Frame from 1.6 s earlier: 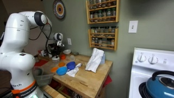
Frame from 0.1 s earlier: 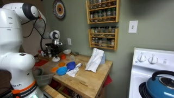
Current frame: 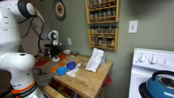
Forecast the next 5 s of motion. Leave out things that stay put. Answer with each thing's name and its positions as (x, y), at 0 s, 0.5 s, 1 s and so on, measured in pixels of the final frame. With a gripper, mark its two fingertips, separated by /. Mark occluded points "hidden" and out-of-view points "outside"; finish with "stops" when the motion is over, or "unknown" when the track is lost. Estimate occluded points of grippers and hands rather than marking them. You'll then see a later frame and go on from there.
gripper: (56, 58)/(52, 58) (55, 58)/(52, 57) (56, 59)/(52, 58) (54, 65)/(49, 64) (54, 68)/(49, 67) (55, 69)/(51, 68) (56, 70)/(51, 69) (56, 71)/(52, 69) (56, 70)/(52, 69) (56, 70)/(53, 69) (57, 68)/(54, 67)

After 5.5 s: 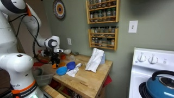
small orange bowl: (55, 66) (56, 65) (59, 63) (60, 63) (60, 63) (61, 63) stops
gripper: (57, 67)/(53, 65) (58, 66)/(55, 64) (61, 63)/(57, 62) (62, 64)/(58, 63) (62, 64)/(59, 63) stops

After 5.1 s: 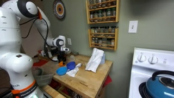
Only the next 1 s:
gripper: (64, 64)/(60, 63) (64, 64)/(60, 63) (64, 60)/(59, 59)

